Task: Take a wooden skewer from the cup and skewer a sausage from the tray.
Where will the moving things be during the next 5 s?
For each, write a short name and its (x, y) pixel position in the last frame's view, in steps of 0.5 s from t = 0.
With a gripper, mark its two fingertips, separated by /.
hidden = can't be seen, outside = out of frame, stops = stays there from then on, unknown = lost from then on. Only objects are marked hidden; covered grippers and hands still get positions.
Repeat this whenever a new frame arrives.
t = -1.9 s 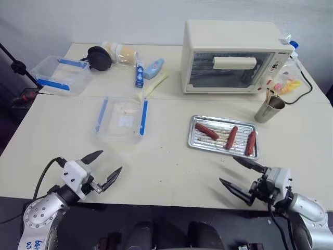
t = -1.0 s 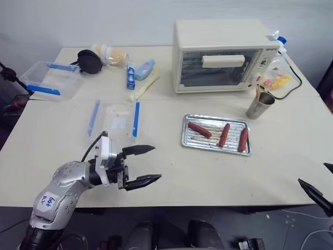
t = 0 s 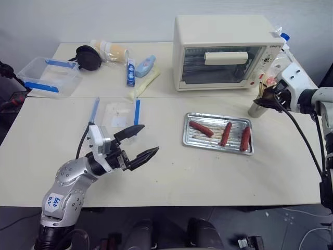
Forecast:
wooden skewer: (259, 98) (258, 97) (274, 78) (242, 82) (211, 86) (192, 91) (193, 93) (160, 119) (123, 145) (132, 140) (131, 140)
left gripper: (145, 126)/(159, 147) (145, 126)/(159, 147) (146, 122)/(160, 144) (160, 108)/(176, 130) (174, 94)/(191, 116) (187, 87)/(202, 105) (194, 90)/(198, 95) (164, 115)/(166, 117) (131, 140)/(133, 142) (138, 133)/(140, 136) (137, 134)/(140, 136)
right gripper: (265, 89)/(253, 101) (259, 92)/(258, 94) (286, 57)/(285, 59) (256, 63)/(254, 66) (225, 69)/(223, 72) (206, 75)/(205, 77) (208, 78)/(206, 80) (244, 120)/(235, 129) (281, 159)/(265, 174) (258, 126)/(240, 135) (252, 129)/(234, 136)

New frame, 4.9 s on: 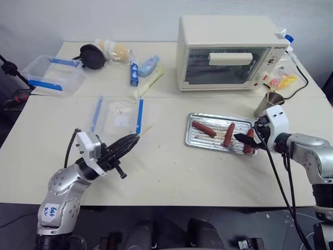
wooden skewer: (131, 140) (131, 139) (132, 139) (132, 139) (132, 139) (132, 139) (136, 141) (155, 151) (164, 154) (166, 155) (167, 156)
red sausage: (249, 141) (248, 141) (246, 138) (242, 137) (239, 139) (237, 140) (230, 143) (213, 148) (204, 150) (201, 152) (207, 152)
metal tray: (221, 134) (220, 134) (216, 141) (213, 147) stops
red sausage: (229, 135) (227, 135) (224, 139) (222, 142) stops
red sausage: (204, 129) (203, 129) (203, 143) (206, 158) (207, 162) stops
left gripper: (137, 134)/(140, 136) (137, 133)/(140, 136) (138, 133)/(140, 135) (138, 133)/(140, 136) (138, 133)/(140, 136) (138, 133)/(140, 135) (142, 136)/(144, 138) (158, 147)/(159, 151) (166, 152)/(166, 156) (167, 153)/(168, 157) (168, 154)/(168, 158)
right gripper: (252, 128)/(234, 135) (253, 133)/(236, 140) (250, 134)/(239, 139) (247, 133)/(237, 139) (243, 132)/(233, 139) (238, 131)/(230, 138) (228, 133)/(223, 139) (204, 144)/(203, 151) (193, 148)/(194, 155) (190, 149)/(191, 157) (196, 149)/(197, 157)

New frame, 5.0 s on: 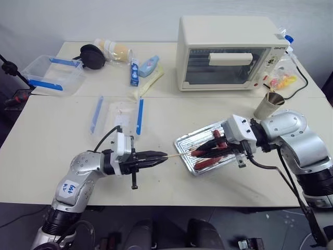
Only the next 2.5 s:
wooden skewer: (167, 156) (168, 156) (169, 156) (171, 154) (153, 142) (108, 113)
red sausage: (207, 152) (203, 152) (200, 152) (198, 150) (174, 134) (122, 97)
left gripper: (168, 154)/(168, 158) (169, 154)/(169, 158) (170, 154)/(171, 157) (172, 152)/(173, 155) (152, 141)/(153, 144) (106, 115)/(108, 117)
right gripper: (196, 149)/(197, 157) (192, 149)/(193, 157) (188, 149)/(189, 157) (185, 147)/(186, 158) (201, 138)/(201, 158) (234, 116)/(226, 145)

